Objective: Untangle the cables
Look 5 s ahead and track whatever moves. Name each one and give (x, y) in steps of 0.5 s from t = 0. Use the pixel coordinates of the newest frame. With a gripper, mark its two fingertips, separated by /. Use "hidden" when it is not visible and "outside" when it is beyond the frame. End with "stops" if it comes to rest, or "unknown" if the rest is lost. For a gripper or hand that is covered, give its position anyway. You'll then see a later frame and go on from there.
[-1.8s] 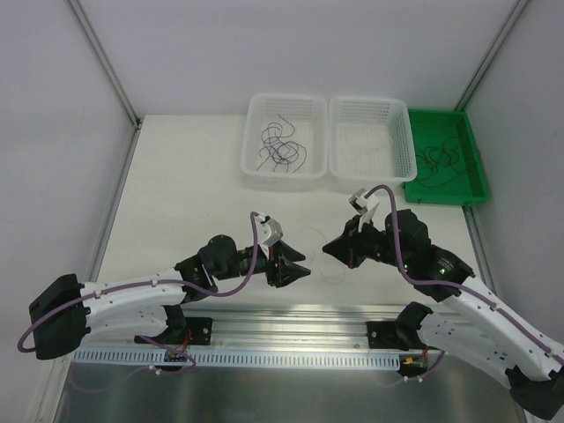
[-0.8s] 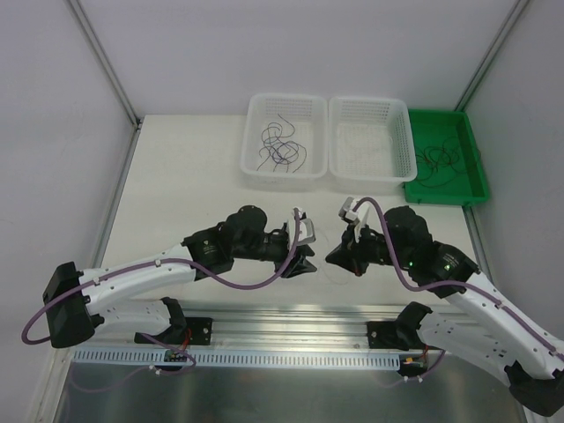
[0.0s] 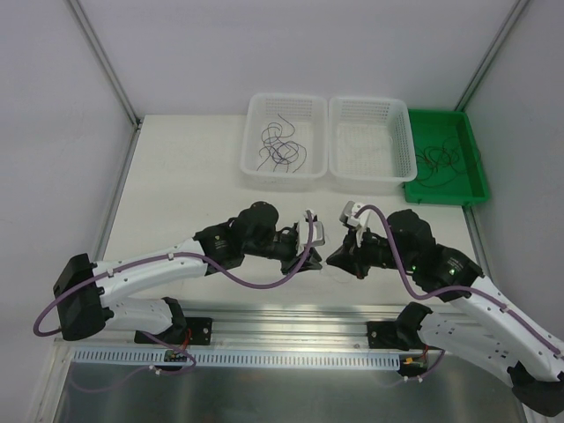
robot's left gripper: (322, 261)/(323, 267) (323, 264)/(323, 265) (317, 256)/(317, 256) (312, 255)/(317, 267) (320, 242)/(324, 259) (324, 255)/(326, 264) (326, 261)/(326, 262) (325, 255)/(325, 255) (330, 259)/(330, 260) (320, 264)/(320, 265) (309, 250)/(315, 265)
robot's right gripper: (327, 260)/(327, 260) (328, 258)/(328, 258) (338, 244)/(338, 244) (334, 242)/(334, 242) (331, 256)/(331, 256) (330, 258)/(330, 258) (330, 258)/(330, 258) (341, 246)/(341, 246) (351, 244)/(351, 244) (359, 237)/(359, 237) (343, 248)/(352, 243)

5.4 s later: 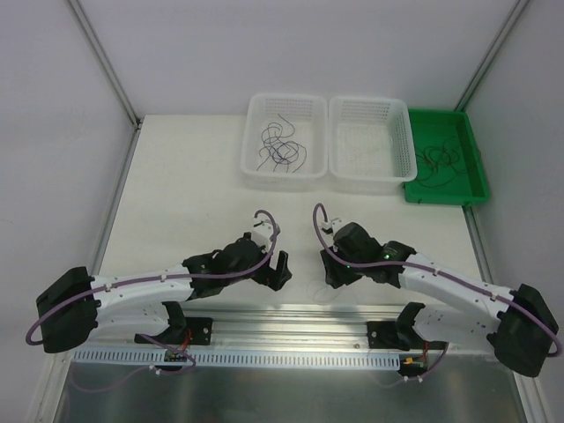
thin white cable: (327, 271) (326, 270) (325, 268) (321, 265) (319, 262) (318, 259) (317, 257) (314, 255) (315, 250) stops
robot's left gripper: (268, 260)/(291, 274) (259, 259)/(284, 269) (259, 259)/(284, 268) (267, 261)/(289, 272) (285, 257)/(304, 269) (300, 261)/(312, 268) (312, 259)/(314, 260) (302, 262)/(303, 262) (301, 256)/(302, 257) (305, 252)/(305, 252) (307, 256)/(307, 256)
robot's right gripper: (327, 281)/(339, 274) (320, 285)/(327, 280) (320, 282)/(321, 281) (319, 268)/(319, 268) (318, 253)/(318, 253) (318, 252)/(318, 252) (319, 252)/(319, 252) (317, 255)/(317, 255) (310, 268)/(318, 263) (321, 262)/(326, 254) (312, 262)/(316, 254)

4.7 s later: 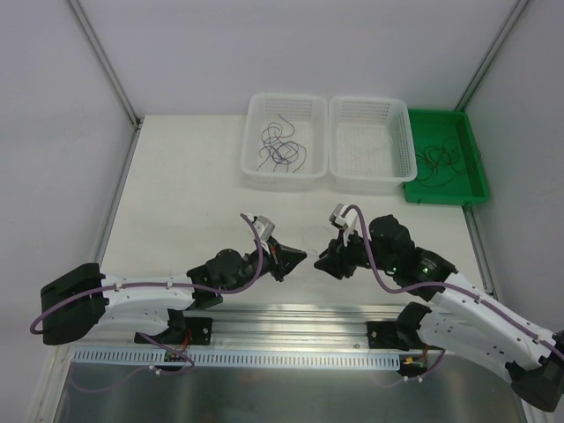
thin white cable: (316, 246) (315, 249) (315, 252) (314, 251) (314, 243) (314, 242) (314, 244) (320, 249) (330, 253) (349, 227) (375, 162)
robot's left gripper: (306, 252)/(306, 253) (308, 256)/(309, 257) (307, 255)/(308, 256) (289, 240)/(307, 255) (297, 247)/(311, 253) (305, 245)/(311, 247) (304, 246)/(305, 246) (302, 242)/(303, 243) (277, 241)/(286, 249) (253, 232)/(280, 249) (243, 228)/(270, 233)
robot's right gripper: (315, 264)/(319, 256) (310, 263)/(313, 255) (309, 260)/(309, 260) (316, 249)/(316, 249) (316, 243)/(316, 243) (314, 242)/(314, 242) (316, 247)/(316, 247) (326, 246)/(326, 246) (343, 243)/(343, 243) (364, 204)/(364, 204) (417, 91)/(417, 91)

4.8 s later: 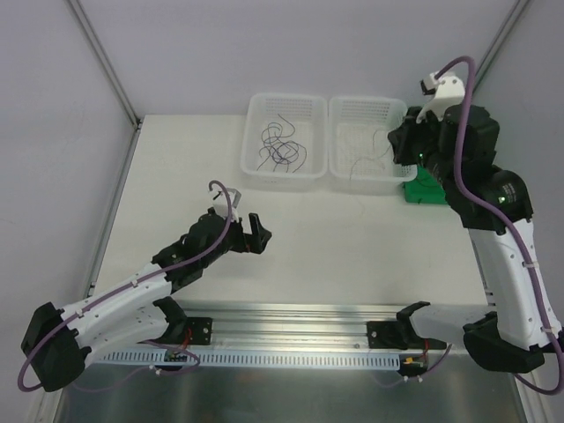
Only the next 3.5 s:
thin white cable: (368, 167) (386, 154) (370, 151) (365, 151) stops
robot's left gripper: (243, 227)/(270, 233) (240, 231)/(267, 234) (240, 239)/(266, 242) (239, 242)/(264, 245) (225, 243)/(252, 245) (185, 233)/(216, 234) (170, 242)/(200, 241) (168, 243)/(199, 241)
robot's right gripper: (392, 134)/(392, 134) (425, 49)/(425, 49) (380, 153)/(380, 153) (369, 157)/(391, 156) (406, 140)/(444, 143) (436, 211)/(478, 216) (425, 242)/(464, 246) (416, 242)/(453, 247)

